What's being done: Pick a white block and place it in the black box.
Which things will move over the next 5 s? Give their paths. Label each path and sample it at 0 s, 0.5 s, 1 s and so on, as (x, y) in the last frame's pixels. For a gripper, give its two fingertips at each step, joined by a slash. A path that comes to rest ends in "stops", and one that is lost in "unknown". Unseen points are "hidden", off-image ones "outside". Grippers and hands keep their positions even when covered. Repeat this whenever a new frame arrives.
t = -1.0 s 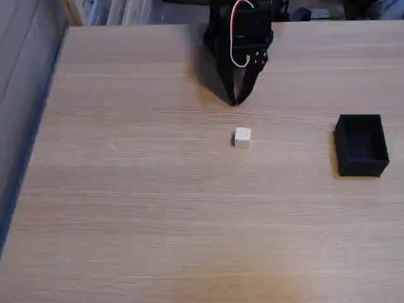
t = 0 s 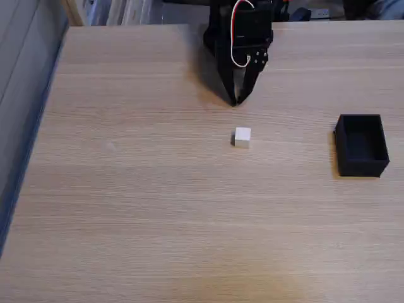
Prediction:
white block: (242, 138) (242, 138) (242, 138) (242, 138) (242, 138) (242, 138) (239, 138) (235, 138) (271, 132) (317, 123) (359, 117)
gripper: (237, 105)/(237, 105) (240, 105)/(240, 105) (237, 102)/(238, 102) (239, 98)/(260, 96) (236, 115)/(265, 114) (232, 131)/(261, 131) (232, 143)/(262, 143) (230, 144)/(241, 144) (256, 128)/(267, 127) (312, 120)/(323, 118) (355, 124)/(367, 121)

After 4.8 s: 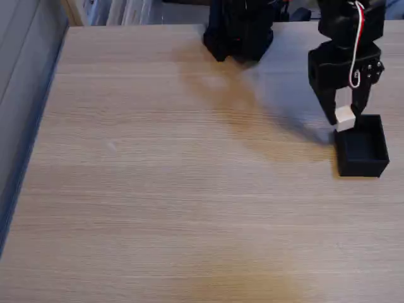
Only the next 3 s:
white block: (345, 118) (379, 116) (355, 148) (360, 159) stops
gripper: (337, 125)/(349, 122) (372, 123)/(384, 120) (369, 131)/(397, 124) (345, 131)/(346, 131) (274, 124)/(274, 124) (238, 117)/(238, 117) (240, 105)/(240, 105)

